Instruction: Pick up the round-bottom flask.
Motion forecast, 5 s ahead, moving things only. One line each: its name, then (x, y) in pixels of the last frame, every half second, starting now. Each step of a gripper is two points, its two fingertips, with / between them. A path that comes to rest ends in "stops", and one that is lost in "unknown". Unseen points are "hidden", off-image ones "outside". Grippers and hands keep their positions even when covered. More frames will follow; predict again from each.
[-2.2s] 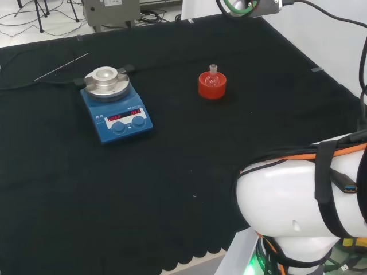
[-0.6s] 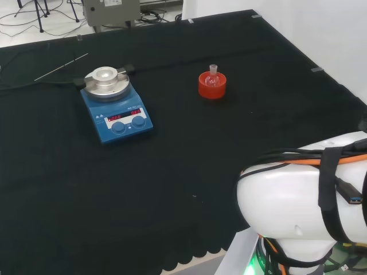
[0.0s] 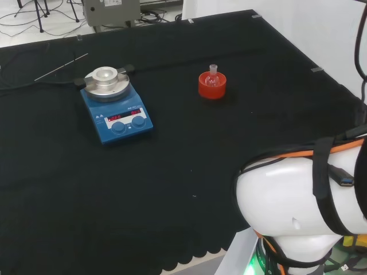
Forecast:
white two-finger robot gripper: outside outside outside outside (187, 24)/(192, 30) (192, 38)/(197, 45) (196, 49)/(201, 56) (201, 57)/(206, 64) (206, 58)/(212, 65) (209, 64)/(214, 71) (208, 68)/(213, 75)

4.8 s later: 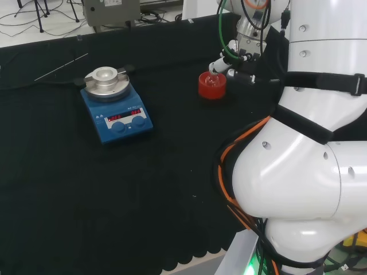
white two-finger robot gripper: (210, 67)/(216, 74) (204, 70)/(209, 77) (202, 72)/(208, 79) (205, 71)/(210, 78) (206, 71)/(211, 78) (206, 73)/(212, 80) (208, 74)/(213, 81) (210, 75)/(215, 82) (209, 74)/(214, 81) stops

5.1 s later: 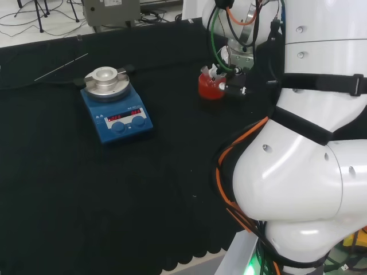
white two-finger robot gripper: (209, 71)/(214, 78) (208, 71)/(213, 78) (203, 74)/(209, 81) (199, 76)/(205, 83) (198, 76)/(204, 83) (199, 73)/(205, 80) (199, 74)/(205, 81) (196, 76)/(201, 83) stops

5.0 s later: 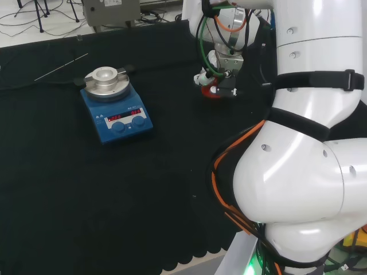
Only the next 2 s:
glass round-bottom flask: (209, 80) (208, 77) (207, 73) (206, 63) (203, 49)
white two-finger robot gripper: (196, 79)/(200, 84) (195, 76)/(200, 81) (195, 69)/(200, 74) (194, 58)/(199, 64) (193, 42)/(197, 48)

